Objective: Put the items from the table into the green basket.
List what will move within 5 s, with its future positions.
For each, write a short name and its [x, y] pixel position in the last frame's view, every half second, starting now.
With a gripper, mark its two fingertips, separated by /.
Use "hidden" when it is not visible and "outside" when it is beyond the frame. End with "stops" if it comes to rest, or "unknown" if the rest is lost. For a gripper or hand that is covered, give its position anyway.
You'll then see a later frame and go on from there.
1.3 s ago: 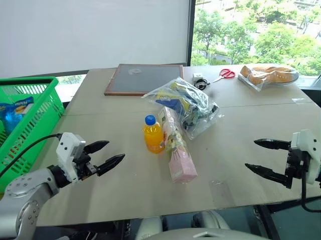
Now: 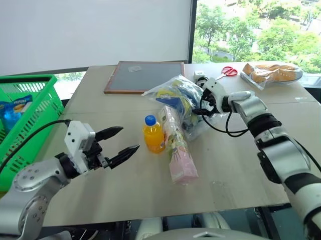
clear plastic bag with goggles and yellow-blue label: [184, 104] [180, 102] [168, 88] [139, 80] [124, 102] [121, 117] [116, 119] [113, 121] [117, 120] [121, 118] [125, 116]
orange drink bottle with blue cap: [153, 136] [153, 136] [155, 135] [157, 135] [160, 134] [158, 134] [153, 135] [150, 136] [130, 115] [47, 88] hidden
long pink package: [177, 145] [177, 145] [179, 145] [180, 144] [183, 144] [182, 144] [178, 144] [176, 145] [173, 145] [172, 145] [176, 145]
left gripper: [124, 127]/[140, 145] [124, 127]/[141, 144] [124, 124]/[142, 140] [122, 124]/[141, 139] [123, 126]/[142, 141] [131, 127]/[148, 142] [141, 127]/[155, 141] [146, 128]/[157, 138] [125, 110]/[135, 115] outside outside
right gripper: [193, 99]/[191, 112] [189, 94]/[191, 101] [176, 69]/[179, 73] [145, 52]/[147, 56] [149, 43]/[143, 55] [195, 82]/[191, 105] [218, 119]/[217, 148] [220, 122]/[218, 155] [216, 120]/[215, 155] [208, 115]/[209, 152] [207, 113]/[206, 148]

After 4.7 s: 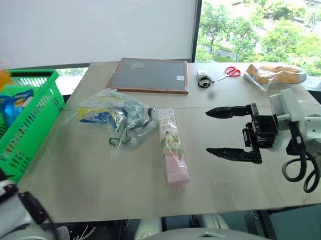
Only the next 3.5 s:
clear plastic bag with goggles and yellow-blue label: [121, 116] [125, 116] [124, 117] [121, 119] [119, 119] [117, 120] [108, 126] [122, 118]
long pink package: [173, 145] [175, 145] [174, 145] [173, 145] [171, 145] [170, 145] [151, 103] [5, 36]
left gripper: outside outside outside [166, 129]/[174, 136] [169, 140]/[180, 146] [170, 140]/[178, 145] [153, 100]/[160, 104] [8, 41]/[16, 44]
right gripper: [205, 113]/[206, 149] [209, 114]/[208, 149] [215, 117]/[212, 150] [220, 119]/[215, 153] [224, 123]/[218, 157] [231, 134]/[225, 166] [218, 106]/[210, 137] [160, 74]/[150, 109]

